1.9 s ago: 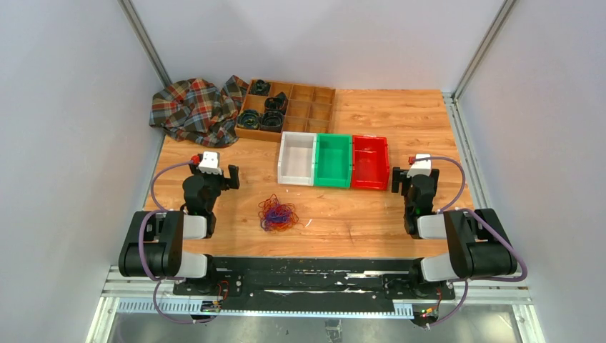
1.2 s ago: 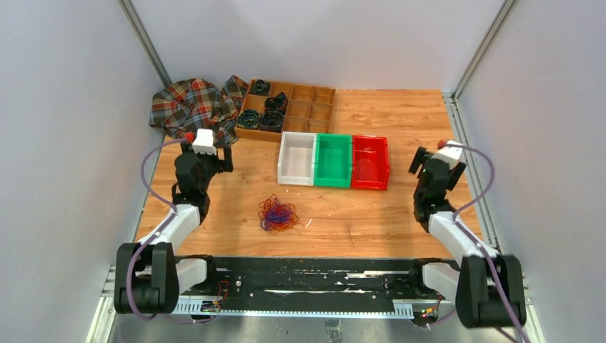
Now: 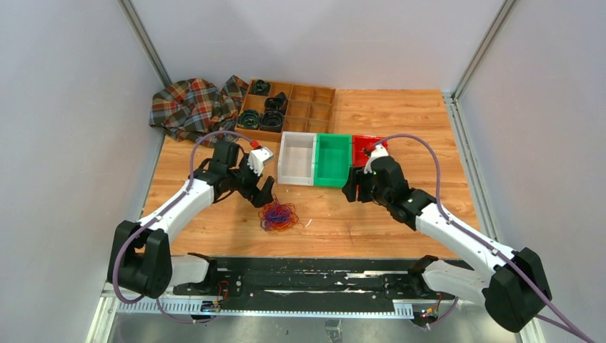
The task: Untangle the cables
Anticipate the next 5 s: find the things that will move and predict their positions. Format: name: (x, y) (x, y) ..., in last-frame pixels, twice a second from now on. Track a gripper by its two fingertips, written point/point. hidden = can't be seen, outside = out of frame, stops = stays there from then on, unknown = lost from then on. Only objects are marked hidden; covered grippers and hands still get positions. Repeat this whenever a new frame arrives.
tangled cable bundle: (277, 215) (277, 215) (277, 214) (275, 214) (272, 216) (274, 212) (277, 220) (279, 233) stops
red cable: (276, 212) (276, 212) (276, 209) (273, 207) (270, 206) (272, 201) (272, 187) (262, 171) (254, 153) (252, 140) (226, 102)
orange cable: (279, 216) (279, 216) (279, 216) (277, 216) (275, 218) (279, 217) (283, 229) (281, 246) stops
robot's left gripper: (258, 184)/(273, 200) (264, 196)/(269, 202) (267, 192)/(267, 192) (266, 187)/(266, 187) (264, 185)/(264, 185) (265, 178)/(265, 178) (264, 156)/(264, 156) (244, 113)/(244, 113) (226, 72)/(226, 72) (223, 58)/(223, 58) (181, 12)/(181, 13)
robot's right gripper: (344, 188)/(360, 186) (336, 194)/(350, 190) (326, 196)/(340, 190) (296, 197)/(314, 185) (265, 190)/(283, 178) (263, 188)/(280, 178) (270, 199)/(288, 190) (286, 209)/(304, 201) (288, 195)/(310, 185) (251, 194)/(269, 172) (249, 206)/(265, 189)

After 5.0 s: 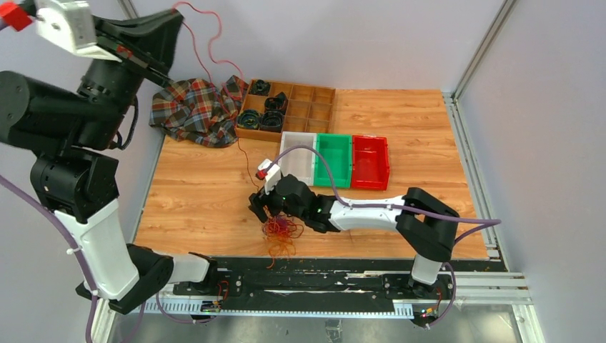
tangled cable bundle: (280, 233) (283, 234) (292, 238) (298, 239) (299, 237) (301, 236) (301, 235) (302, 234) (300, 230) (294, 219) (284, 204)
red cable: (225, 100) (193, 110) (183, 112) (189, 125) (231, 163) (273, 200) (289, 214) (293, 216) (287, 210) (266, 196) (258, 193)
orange cable: (279, 245) (280, 246) (286, 248) (291, 250) (291, 250) (291, 250) (291, 250) (291, 250) (290, 247) (290, 236) (282, 216)
robot's left gripper: (179, 11)/(179, 11) outside outside outside (210, 113)/(210, 113) (234, 182)/(250, 204) (274, 202)/(277, 225) (285, 204)/(287, 223) (290, 208)/(291, 212) (287, 191)/(287, 191) (279, 187)/(279, 187)
robot's right gripper: (250, 206)/(265, 190) (274, 217)/(290, 204) (284, 220)/(301, 208) (291, 212)/(310, 200) (299, 200)/(311, 193) (301, 198)/(318, 188) (315, 199)/(329, 193) (322, 202)/(335, 197) (322, 203)/(335, 198) (310, 201)/(327, 193) (285, 189)/(301, 179)

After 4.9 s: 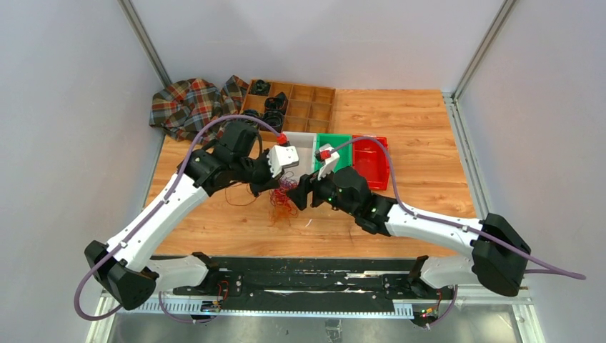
tangled cable bundle: (283, 200) (288, 219) (282, 212) (285, 211) (288, 200) (296, 205) (304, 214) (308, 214) stops
red cable: (258, 192) (258, 194) (257, 194) (256, 193) (258, 196) (256, 187) (250, 173) (266, 141) (295, 124) (297, 138) (297, 148)
orange cable: (282, 212) (280, 234) (278, 225) (277, 222) (280, 210) (288, 213) (296, 218) stops
robot's left gripper: (280, 186)/(280, 186) (277, 189)/(277, 189) (276, 189)/(276, 189) (277, 187)/(277, 187) (276, 182)/(276, 182) (267, 168)/(267, 168) (235, 104)/(235, 104) (250, 74)/(250, 74) (283, 63)/(283, 63) (297, 72)/(297, 72) (300, 75)/(300, 75)
robot's right gripper: (287, 191)/(303, 181) (279, 185)/(293, 176) (286, 193)/(300, 181) (276, 185)/(290, 174) (276, 179)/(285, 173) (293, 196)/(299, 193) (308, 210)/(314, 208) (315, 203)/(326, 198) (323, 197)/(338, 191) (332, 194)/(348, 189) (334, 193)/(350, 189)

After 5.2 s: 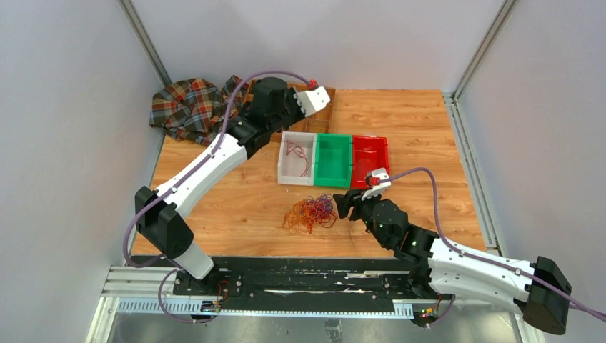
robot's left gripper: (298, 104)/(298, 104) (297, 134)/(297, 134) (296, 147)/(296, 147) (301, 153)/(301, 153) (296, 140)/(304, 155) (307, 144)/(315, 163) (324, 148)/(331, 166) (325, 152)/(325, 154) (317, 138)/(317, 138) (301, 148)/(301, 148) (299, 150)/(301, 152)
robot's right gripper: (335, 193)/(351, 188) (338, 192)/(354, 188) (342, 192)/(358, 188) (346, 192)/(362, 189) (347, 193)/(363, 190) (347, 193)/(362, 190) (351, 192)/(367, 189) (355, 193)/(370, 190) stops

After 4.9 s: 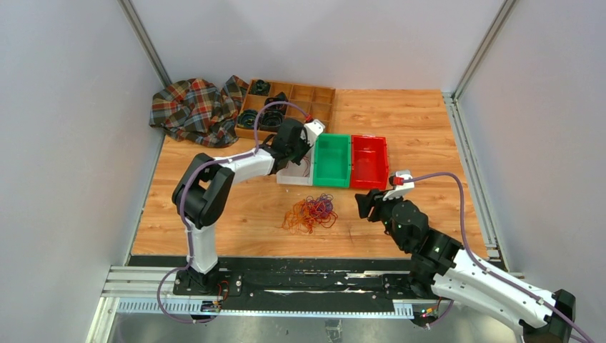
robot's left gripper: (300, 150)/(302, 151) (298, 155)/(300, 158) (300, 137)/(316, 157) (296, 143)/(308, 162) (289, 189)/(296, 206) (301, 199)/(307, 207) (303, 200)/(303, 201) (300, 186)/(300, 186) (300, 183)/(300, 184) stops
robot's right gripper: (357, 193)/(371, 191) (357, 192)/(370, 190) (357, 190)/(370, 188) (355, 191)/(369, 188) (350, 194)/(363, 191) (350, 194)/(362, 192) (349, 194)/(361, 192) (332, 194)/(349, 189) (309, 190)/(326, 182) (302, 188)/(318, 179) (300, 180)/(314, 174)

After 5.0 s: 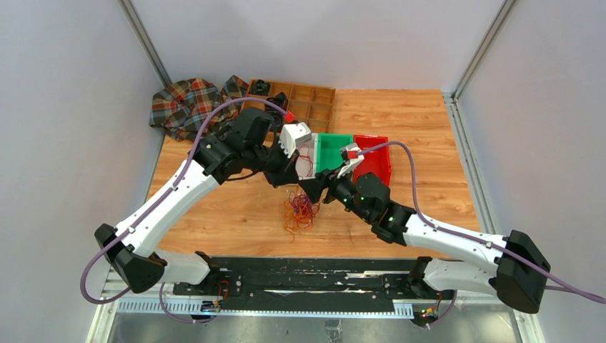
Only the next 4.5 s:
orange cable: (297, 214) (291, 215) (288, 208) (290, 182) (288, 147) (264, 102) (257, 95) (290, 123) (319, 147) (332, 156)
robot's left gripper: (299, 181)/(299, 181) (301, 179)/(301, 179) (303, 164)/(303, 164) (303, 140)/(303, 140) (293, 102)/(293, 102) (252, 62)/(252, 62) (227, 34)/(227, 34) (278, 89)/(278, 89) (316, 100)/(316, 100) (338, 111)/(338, 111)
robot's right gripper: (300, 181)/(314, 174) (295, 170)/(309, 164) (294, 172)/(307, 168) (298, 183)/(311, 178) (298, 192)/(311, 187) (304, 205)/(317, 201) (307, 210)/(321, 206) (316, 178)/(336, 172) (355, 166)/(375, 167) (370, 168)/(390, 172)

